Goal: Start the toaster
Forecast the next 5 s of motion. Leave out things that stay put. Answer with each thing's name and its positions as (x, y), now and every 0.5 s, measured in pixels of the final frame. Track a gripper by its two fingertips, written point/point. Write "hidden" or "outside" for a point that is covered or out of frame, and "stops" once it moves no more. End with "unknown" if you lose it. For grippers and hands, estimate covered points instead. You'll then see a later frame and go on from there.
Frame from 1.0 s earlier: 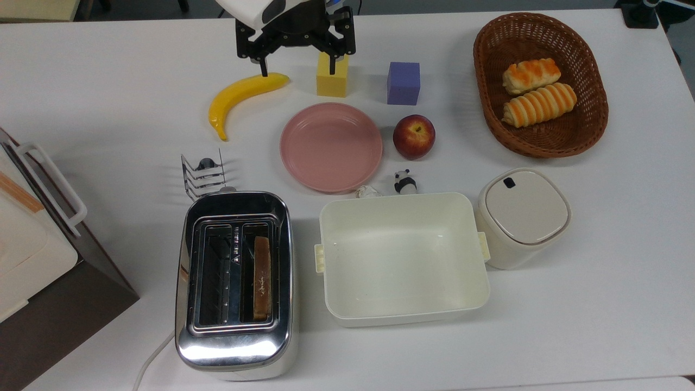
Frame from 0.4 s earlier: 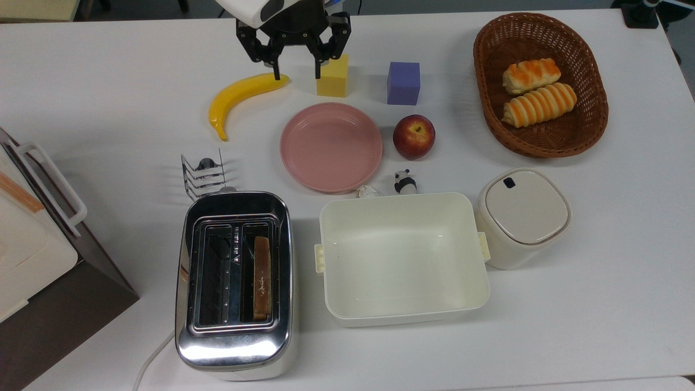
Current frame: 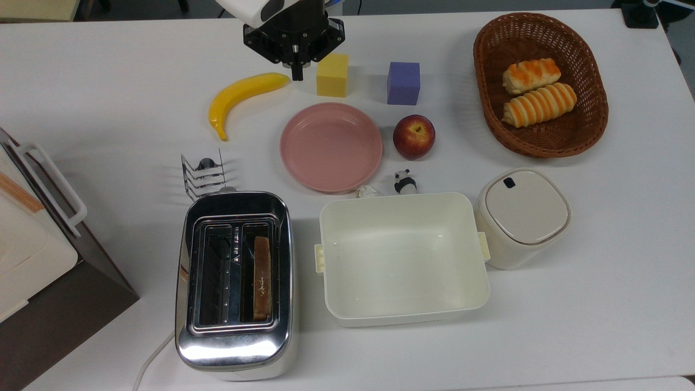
gripper: (298, 77)/(299, 77) (287, 89)/(287, 89) (235, 122)/(235, 122) (198, 150)/(198, 150) (207, 173)/(207, 173) (223, 187)/(224, 187) (229, 202)/(229, 202) (235, 211)/(236, 211) (235, 212)/(236, 211) (234, 211)/(235, 211) (230, 208)/(230, 208)

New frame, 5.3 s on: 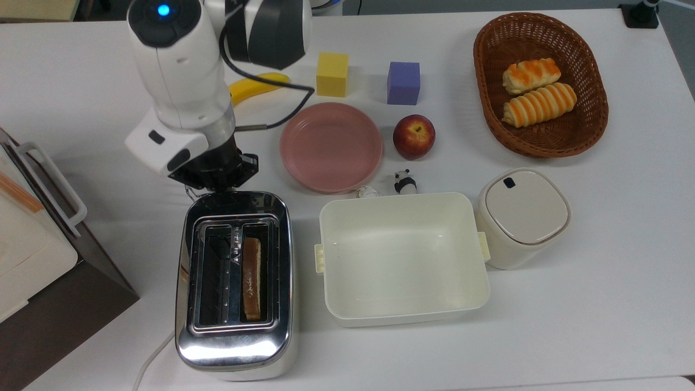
gripper: (224, 199)/(224, 199) (219, 172)/(219, 172) (229, 145)/(230, 145) (246, 132)/(246, 132) (257, 119)/(258, 119) (257, 115)/(258, 115) (274, 97)/(274, 97) (275, 61)/(276, 61) (281, 23)/(282, 23) (280, 10)/(289, 10) (251, 4)/(314, 2)

